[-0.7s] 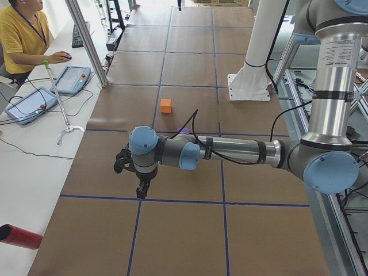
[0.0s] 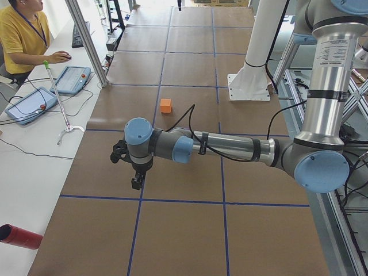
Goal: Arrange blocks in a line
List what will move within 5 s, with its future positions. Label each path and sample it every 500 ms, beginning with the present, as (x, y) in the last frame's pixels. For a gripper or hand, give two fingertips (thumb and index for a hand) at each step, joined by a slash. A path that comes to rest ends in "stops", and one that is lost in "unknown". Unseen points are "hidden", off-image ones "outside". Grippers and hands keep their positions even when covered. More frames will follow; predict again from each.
orange block: (166, 106) (166, 106) (166, 106) (166, 106) (166, 106) (166, 106) (165, 109) (163, 122) (162, 134) stops
left black gripper: (136, 189)/(139, 185) (141, 158)/(141, 154) (146, 127)/(144, 124) (152, 115)/(150, 112) (159, 112)/(158, 108) (164, 110)/(164, 106) (165, 115)/(165, 109) (163, 127)/(162, 122) (160, 139)/(159, 135) (156, 138)/(155, 134) (152, 137)/(152, 133)
human hand: (64, 53)/(70, 55) (64, 53)/(70, 55) (64, 53)/(70, 55) (68, 44)/(73, 46) (73, 33)/(77, 33) (76, 27)/(80, 27) (74, 31)/(79, 32) (68, 41)/(74, 42) (63, 52)/(70, 53) stops

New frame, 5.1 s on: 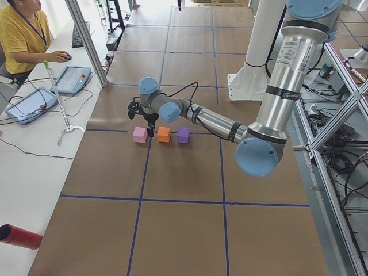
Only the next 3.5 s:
left black gripper: (151, 137)/(151, 133) (143, 175)/(144, 171) (138, 203)/(140, 198) (140, 205)/(143, 201) (142, 207)/(145, 203) stops

